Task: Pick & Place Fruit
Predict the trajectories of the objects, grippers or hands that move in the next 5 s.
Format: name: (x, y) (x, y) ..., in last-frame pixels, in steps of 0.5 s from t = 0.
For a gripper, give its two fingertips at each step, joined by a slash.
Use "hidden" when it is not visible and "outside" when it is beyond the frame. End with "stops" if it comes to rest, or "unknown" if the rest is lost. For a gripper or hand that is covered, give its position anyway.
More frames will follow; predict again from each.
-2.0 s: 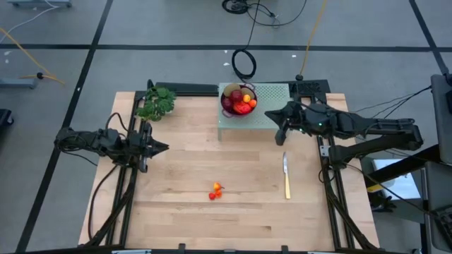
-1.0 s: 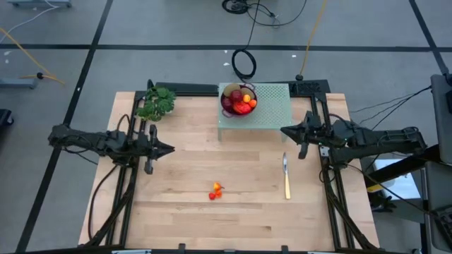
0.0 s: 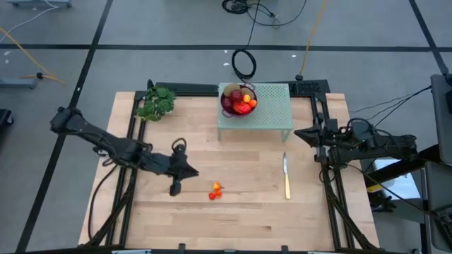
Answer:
small red fruit: (212, 196) (212, 196) (212, 196) (212, 196) (212, 196) hidden hidden hidden hidden (213, 187) (217, 153)
robot's left gripper: (198, 172)/(198, 174) (208, 192)/(208, 193) (214, 206)/(214, 208) (212, 200)/(212, 203) (212, 192)/(213, 204) (212, 189)/(213, 201) (212, 189)/(213, 201) (212, 191)/(213, 201) (211, 194)/(212, 199) (212, 191)/(212, 195) (220, 153)/(221, 157)
robot's right gripper: (294, 132)/(294, 132) (288, 138)/(288, 138) (287, 144)/(287, 144) stops

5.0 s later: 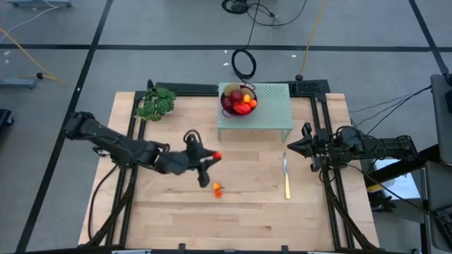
small red fruit: (217, 155) (225, 125) (234, 117) (241, 109) (241, 107) (241, 105) (240, 104) hidden hidden hidden hidden
robot's left gripper: (219, 155)/(220, 160) (226, 124)/(228, 128) (228, 113)/(231, 117) (242, 106)/(244, 110) (241, 103)/(243, 107) (240, 102)/(243, 106) (240, 102)/(242, 106) stops

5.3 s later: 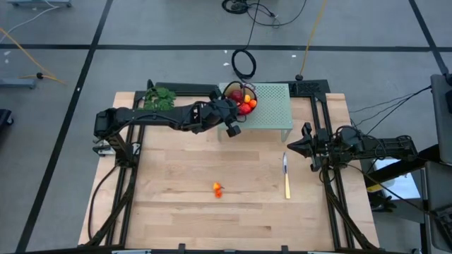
robot's left gripper: (238, 104)/(239, 108) (237, 104)/(239, 108) (235, 100)/(239, 108) (237, 100)/(241, 107) (234, 119)/(236, 123) (231, 166)/(231, 167) (222, 185)/(222, 186) (219, 180)/(220, 189) (215, 177)/(215, 192) (217, 173)/(215, 188) (219, 177)/(216, 192)

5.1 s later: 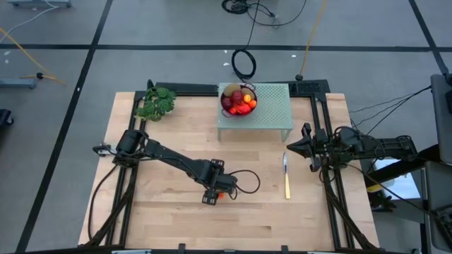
small yellow-orange fruit with stem: hidden hidden hidden hidden hidden hidden hidden (226, 119) (235, 108) hidden hidden
robot's left gripper: (219, 177)/(216, 192) (219, 178)/(216, 192) (220, 179)/(217, 193) (220, 180)/(217, 193) (219, 183)/(217, 191) (217, 177)/(216, 183) (217, 149)/(218, 156) (225, 121)/(226, 128) (235, 101)/(238, 108) (244, 102)/(247, 109) (240, 102)/(242, 109)

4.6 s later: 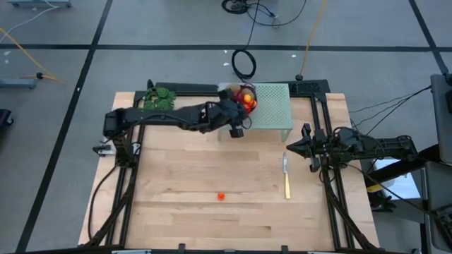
robot's left gripper: (244, 104)/(246, 111) (240, 103)/(242, 110) (239, 102)/(241, 111) (240, 100)/(242, 109) (234, 107)/(238, 116) (225, 147)/(226, 153) (230, 177)/(231, 182) (225, 203)/(228, 208) (220, 203)/(223, 208) (213, 192)/(222, 204) (214, 190)/(224, 204)

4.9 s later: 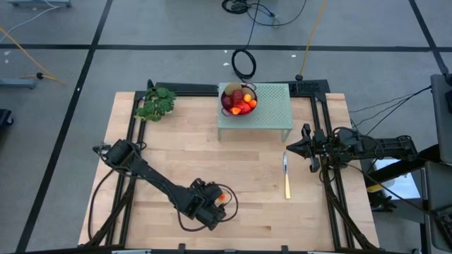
small orange-red fruit: (221, 196) (221, 196) (221, 195) (222, 194) hidden hidden hidden hidden hidden (238, 104) (238, 99)
robot's left gripper: (213, 190)/(223, 204) (213, 187)/(222, 201) (216, 185)/(225, 199) (218, 184)/(226, 198) (217, 185)/(225, 199) (219, 190)/(223, 198) (221, 191)/(223, 197) (235, 163)/(238, 169) (238, 123)/(243, 128) (239, 98)/(244, 102) (239, 95)/(242, 100)

